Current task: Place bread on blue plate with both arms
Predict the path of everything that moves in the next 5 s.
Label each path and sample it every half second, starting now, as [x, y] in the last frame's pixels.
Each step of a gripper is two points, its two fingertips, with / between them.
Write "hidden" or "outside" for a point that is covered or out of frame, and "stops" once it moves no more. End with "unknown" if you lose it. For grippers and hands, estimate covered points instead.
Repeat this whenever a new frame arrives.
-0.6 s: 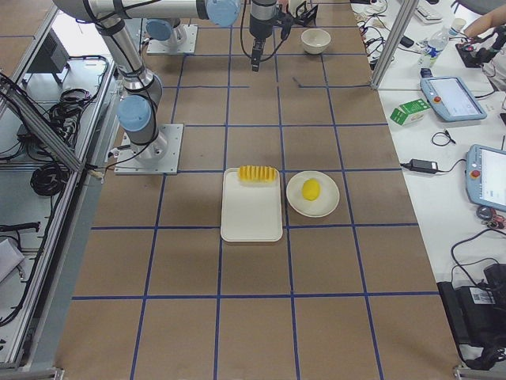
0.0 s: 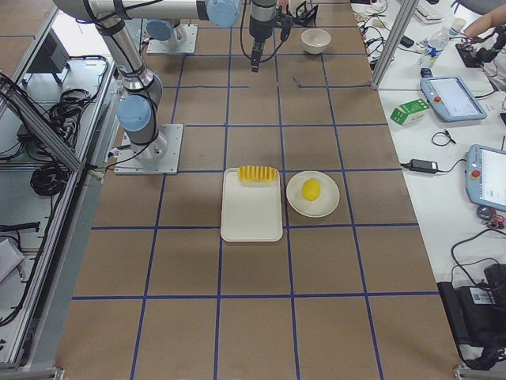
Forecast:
ridged yellow bread: [257, 173] [257, 173] [257, 173] [257, 173] [257, 173] [257, 173] [257, 174] [260, 168] [267, 145] [275, 123] [278, 102]
right gripper: [255, 72]/[255, 67] [259, 83]/[260, 78] [264, 97]/[265, 91] [269, 140]/[270, 134] [265, 163]/[266, 155] [260, 184]/[261, 176] [260, 180]/[261, 174] [263, 171]/[264, 166] [272, 148]/[273, 143] [281, 125]/[282, 120] [283, 103]/[284, 99]

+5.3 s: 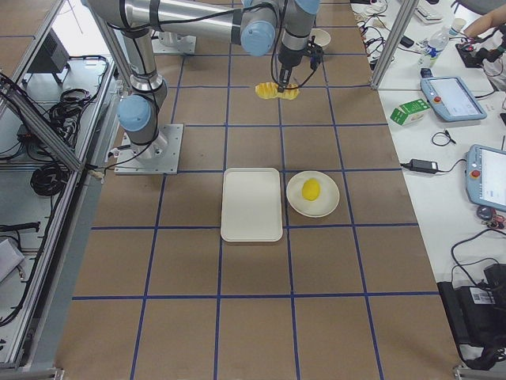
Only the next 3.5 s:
ridged yellow bread: [277, 91] [275, 81] [272, 70] [273, 70] [273, 73] [278, 77] stops
blue plate: hidden hidden [285, 69] [283, 75] [279, 83] stops
right gripper: [281, 92]/[282, 88] [279, 82]/[280, 78] [276, 72]/[277, 68] [277, 72]/[278, 68] [279, 74]/[279, 70] [283, 78]/[283, 74] [286, 78]/[286, 74] [286, 75]/[286, 70]
left gripper: [274, 28]/[274, 31] [278, 40]/[278, 43] [282, 53]/[282, 56] [281, 61]/[281, 64] [278, 68]/[278, 72] [277, 68]/[277, 71] stops

